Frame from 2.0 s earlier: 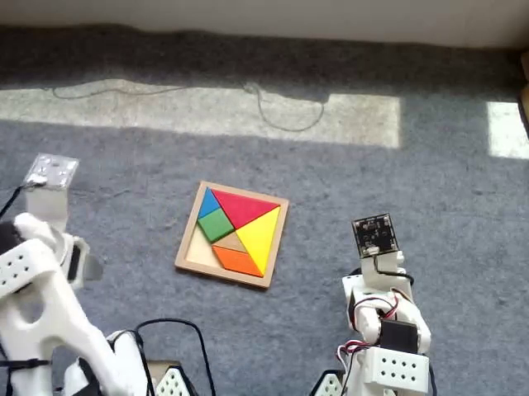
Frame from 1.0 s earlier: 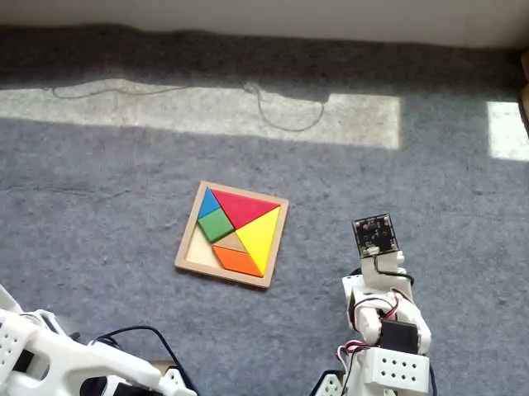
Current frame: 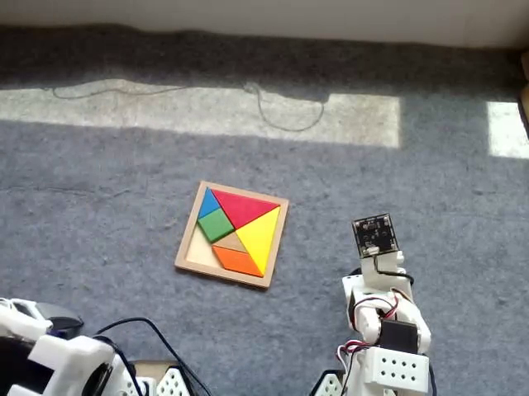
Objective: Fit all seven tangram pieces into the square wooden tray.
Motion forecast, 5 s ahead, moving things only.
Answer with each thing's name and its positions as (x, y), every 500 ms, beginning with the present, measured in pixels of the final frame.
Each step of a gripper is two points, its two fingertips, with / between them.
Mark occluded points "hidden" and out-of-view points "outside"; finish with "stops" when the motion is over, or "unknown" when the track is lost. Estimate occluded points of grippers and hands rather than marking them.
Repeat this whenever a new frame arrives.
purple triangle tangram piece: (56, 343) (41, 333) (41, 314) (46, 304) (50, 305) (53, 306) (61, 290) (101, 258) (158, 246) (185, 245) (198, 247)
left gripper: (83, 323)/(58, 345) (69, 312)/(41, 335) (61, 291)/(33, 317) (62, 287)/(34, 306) (65, 297)/(38, 304) (68, 308)/(41, 303) (75, 295)/(50, 286) (116, 260)/(91, 253) (174, 244)/(146, 241) (199, 243)/(167, 241) (222, 240)/(173, 240)

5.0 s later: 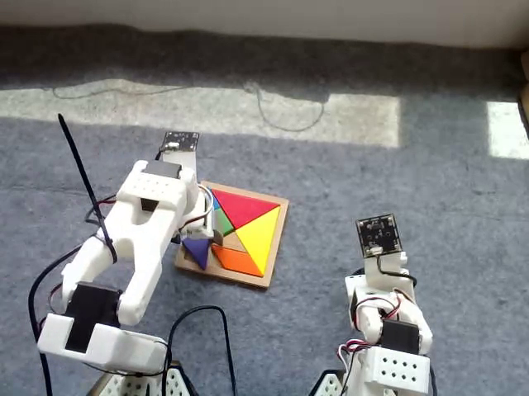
purple triangle tangram piece: (198, 247) (197, 247) (180, 247) (180, 247) (180, 247) (181, 247) hidden hidden (187, 239) (199, 247) (202, 250)
left gripper: (222, 240)/(173, 240) (212, 241)/(164, 242) (190, 238)/(167, 231) (161, 254)/(146, 247) (147, 267)/(139, 259) (179, 268)/(171, 258) (189, 268)/(180, 257) (165, 254)/(156, 245) (159, 246)/(150, 240) (182, 249)/(174, 242) (187, 236)/(179, 230)

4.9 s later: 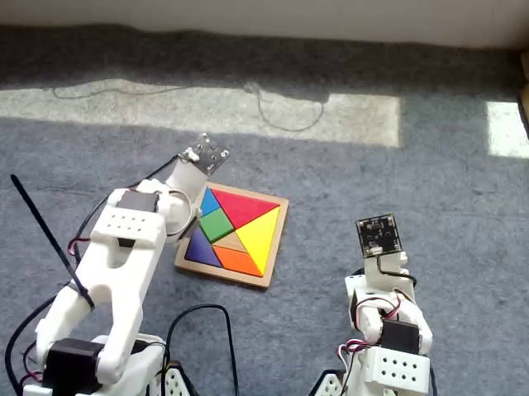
left gripper: (184, 237)/(175, 230) (203, 235)/(192, 228) (193, 239)/(179, 233) (174, 231)/(156, 226) (161, 226)/(141, 223) (163, 220)/(142, 217) (180, 200)/(157, 196) (199, 202)/(177, 195) (206, 204)/(191, 199) (212, 206)/(203, 202) (199, 198)/(189, 193)
right gripper: (375, 267)/(360, 271) (375, 267)/(360, 271) (375, 267)/(360, 271) (382, 259)/(356, 258) (382, 257)/(348, 255) (374, 261)/(339, 262) stops

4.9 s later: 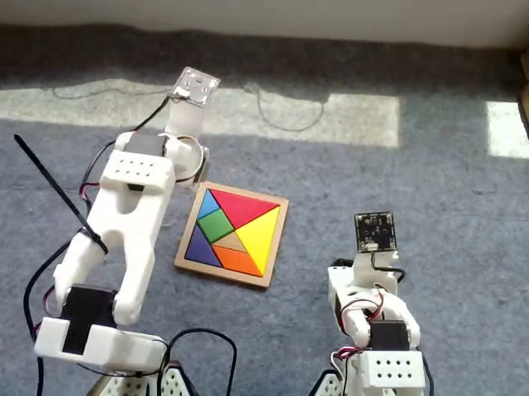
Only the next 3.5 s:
left gripper: (198, 189)/(187, 185) (205, 233)/(196, 228) (200, 238)/(189, 232) (193, 241)/(178, 235) (174, 233)/(157, 229) (171, 247)/(155, 243) (169, 265)/(155, 262) (169, 273)/(155, 270)

